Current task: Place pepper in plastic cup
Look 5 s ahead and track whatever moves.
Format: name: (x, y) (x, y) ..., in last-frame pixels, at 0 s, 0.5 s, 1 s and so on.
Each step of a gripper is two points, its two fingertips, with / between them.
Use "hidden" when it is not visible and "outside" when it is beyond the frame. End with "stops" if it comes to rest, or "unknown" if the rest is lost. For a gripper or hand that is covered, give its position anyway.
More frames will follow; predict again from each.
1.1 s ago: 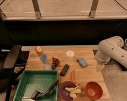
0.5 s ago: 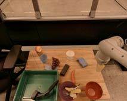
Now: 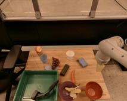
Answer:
red chili pepper: (73, 77) (73, 77) (73, 77) (73, 77) (73, 77) (73, 77) (73, 77) (73, 77) (73, 77) (74, 72) (72, 62)
robot's right gripper: (97, 72)/(94, 61) (97, 72)/(94, 61) (97, 72)/(94, 61) (96, 72)/(90, 61) (86, 73)/(76, 65) (85, 74)/(75, 65) (78, 75)/(67, 70) (77, 79)/(67, 75) (77, 81)/(69, 77) (74, 77)/(73, 76) (75, 66)/(74, 65)

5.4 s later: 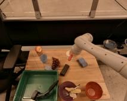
red chili pepper: (71, 55) (69, 53) (67, 52) (64, 50) (55, 48) (49, 49) (45, 51) (44, 53) (43, 54) (47, 55) (51, 57)
blue plastic cup: (44, 59) (44, 59) (44, 59) (44, 59) (44, 59) (44, 59) (44, 59) (44, 59) (44, 59) (45, 58) (48, 58)
robot's right gripper: (71, 57)/(71, 56) (67, 54)/(66, 53) (67, 54)/(66, 54) (65, 52)/(64, 51) (56, 49)/(55, 49) (48, 50)/(48, 50) (45, 52)/(45, 52) (45, 54)/(42, 53) (46, 56)/(40, 53) (47, 58)/(39, 54) (49, 56)/(40, 52)

